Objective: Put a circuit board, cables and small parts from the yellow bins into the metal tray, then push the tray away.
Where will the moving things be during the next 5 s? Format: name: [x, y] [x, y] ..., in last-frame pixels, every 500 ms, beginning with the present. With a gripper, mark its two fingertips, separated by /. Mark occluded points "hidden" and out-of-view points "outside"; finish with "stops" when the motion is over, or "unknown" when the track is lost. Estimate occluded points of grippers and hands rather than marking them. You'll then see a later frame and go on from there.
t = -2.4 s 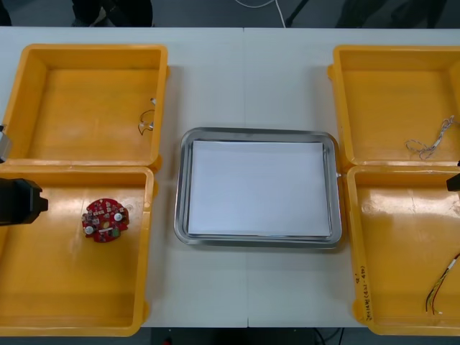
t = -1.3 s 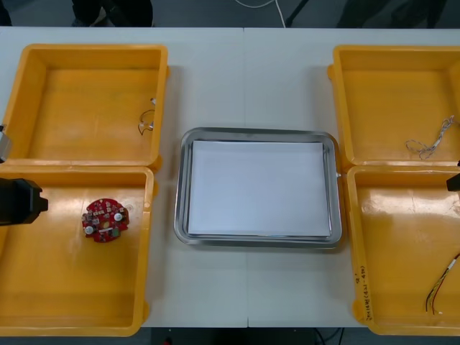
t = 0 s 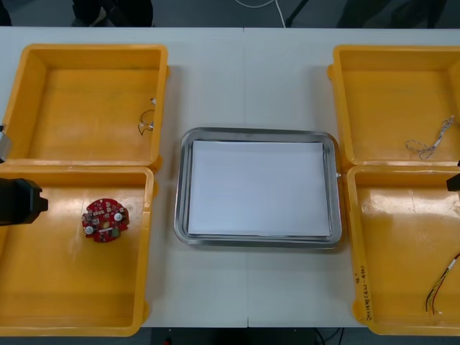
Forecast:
left gripper: [47, 201]/[47, 208] [47, 201]/[47, 208] [47, 201]/[47, 208] [47, 201]/[47, 208] [47, 204]/[47, 211] [68, 196]/[69, 203] [92, 196]/[92, 202] [107, 200]/[106, 208] [114, 201]/[109, 215] [119, 200]/[111, 221] [119, 202]/[112, 225]
right gripper: [447, 181]/[448, 190] [447, 181]/[448, 190] [447, 181]/[448, 190] [447, 181]/[448, 190] [446, 172]/[447, 181] [449, 183]/[450, 192] [449, 199]/[451, 208] [448, 209]/[449, 218] outside outside outside

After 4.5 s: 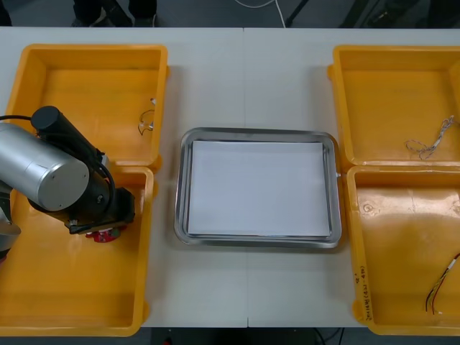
red circuit board: [106, 220] [106, 220] [106, 220] [106, 220] [107, 219] [108, 218] [89, 214] [72, 200] [74, 177] [106, 146] [147, 161]
red, black and yellow cable: [447, 272] [447, 272] [447, 272] [447, 272] [447, 272] [447, 272] [448, 272] [454, 275] [459, 277] hidden hidden
left gripper: [119, 200]/[111, 221] [119, 202]/[112, 225] [118, 208]/[111, 230] [116, 213]/[111, 229] [116, 213]/[112, 227] [116, 214]/[113, 225] [98, 209]/[94, 220] [83, 194]/[80, 205] [88, 172]/[85, 184] [120, 143]/[116, 155] [157, 157]/[154, 169]
right gripper: outside outside [446, 253]/[459, 264] [442, 256]/[459, 267] [445, 259]/[455, 267] [447, 263]/[452, 267] [448, 265]/[453, 269] outside outside outside outside

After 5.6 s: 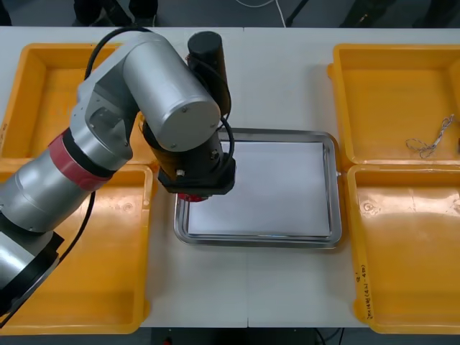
red circuit board: [196, 179] [205, 196] [212, 201] [215, 203] [218, 204] stops
red, black and yellow cable: hidden [444, 162] [419, 161] [404, 156] [395, 155] [381, 160] [341, 174] [310, 190] [303, 200] [302, 207] [302, 212]
left gripper: [202, 173]/[198, 185] [210, 190]/[206, 202] [217, 195]/[213, 207] [220, 195]/[215, 209] [220, 193]/[215, 212] [211, 169]/[205, 191] [180, 134]/[174, 156] [141, 104]/[128, 127] [115, 93]/[91, 106] [106, 91]/[79, 96] [103, 89]/[78, 91]
right gripper: outside [434, 153]/[438, 162] [407, 148]/[412, 156] [391, 144]/[396, 152] [382, 144]/[387, 152] [367, 151]/[372, 158] [330, 168]/[334, 175] [305, 191]/[307, 198] [299, 206]/[299, 212] [297, 213]/[297, 219] [296, 219]/[296, 225]

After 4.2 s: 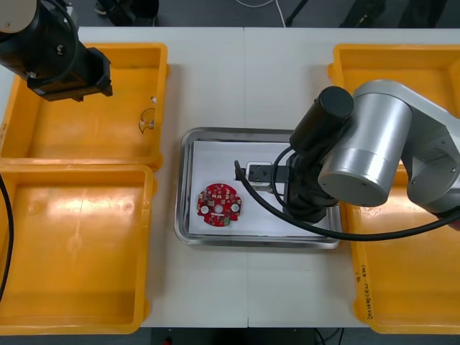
red, black and yellow cable: [302, 203] [302, 209] [301, 212] stops
left gripper: [109, 93]/[79, 100] [105, 90]/[78, 94] [107, 93]/[86, 96] [119, 104]/[108, 108] [122, 111]/[114, 117] [131, 115]/[120, 122] [140, 118]/[127, 126] [145, 120]/[130, 128] [150, 123]/[134, 130] [150, 122]/[136, 129] [147, 119]/[137, 125]
right gripper: [297, 209]/[297, 215] [296, 215]/[296, 221] [295, 218]/[295, 226] [292, 216]/[291, 229] [295, 209]/[293, 229] [307, 191]/[305, 213] [335, 165]/[334, 185] [370, 138]/[371, 152] [405, 110]/[408, 120] [423, 100]/[428, 107] [430, 100]/[437, 107]

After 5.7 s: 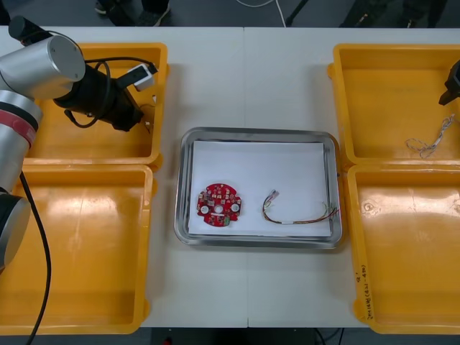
small metal part with thin wire: [147, 107] [130, 109] [106, 110] [86, 109] [91, 120] stops
white twisted cable: [436, 137] [436, 137] [436, 137] [436, 137] [436, 137] [437, 139] [433, 139] [423, 139] [406, 136] [407, 133] [409, 130]
left gripper: [142, 114]/[138, 120] [123, 114]/[118, 120] [96, 113]/[92, 119] [80, 109]/[76, 115] [86, 116]/[63, 121] [88, 106]/[66, 109] [97, 103]/[76, 105] [101, 99]/[79, 100] [101, 104]/[80, 104] [101, 110]/[80, 110] [99, 113]/[84, 113]
right gripper: [440, 101]/[449, 106] [430, 112]/[449, 123] [415, 122]/[438, 138] [404, 127]/[427, 142] [400, 137]/[421, 152] [408, 145]/[413, 149] [405, 135]/[410, 139] [394, 131]/[400, 135] [378, 121]/[384, 125] [384, 114]/[390, 117] [389, 106]/[395, 110]

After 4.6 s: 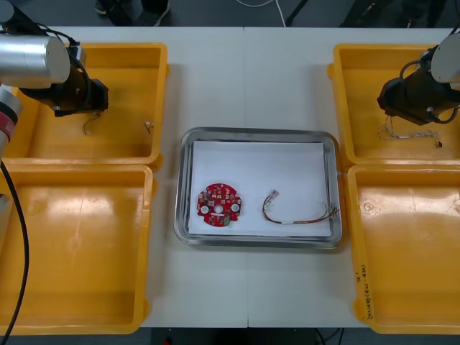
small metal part with thin wire: [91, 120] [90, 120] [88, 121] [89, 114] [95, 96] [128, 111] [161, 127] [193, 142] [208, 154] [212, 163] [212, 167]
white twisted cable: [408, 133] [409, 129] [410, 125] [411, 122] stops
left gripper: [101, 111]/[80, 111] [99, 113]/[85, 113] [97, 116]/[89, 116] [99, 110]/[94, 110] [107, 91]/[102, 91] [141, 106]/[135, 106] [175, 121]/[169, 121] [207, 137]/[201, 137] [221, 151]/[215, 151] [225, 160]/[219, 160] [224, 164]/[219, 164]
right gripper: [386, 112]/[392, 116] [390, 105]/[396, 109] [394, 98]/[399, 101] [394, 93]/[403, 98] [388, 92]/[412, 101] [397, 96]/[417, 106] [405, 101]/[423, 110] [406, 109]/[423, 119] [409, 122]/[426, 133] [413, 115]/[430, 124] [411, 117]/[428, 126]

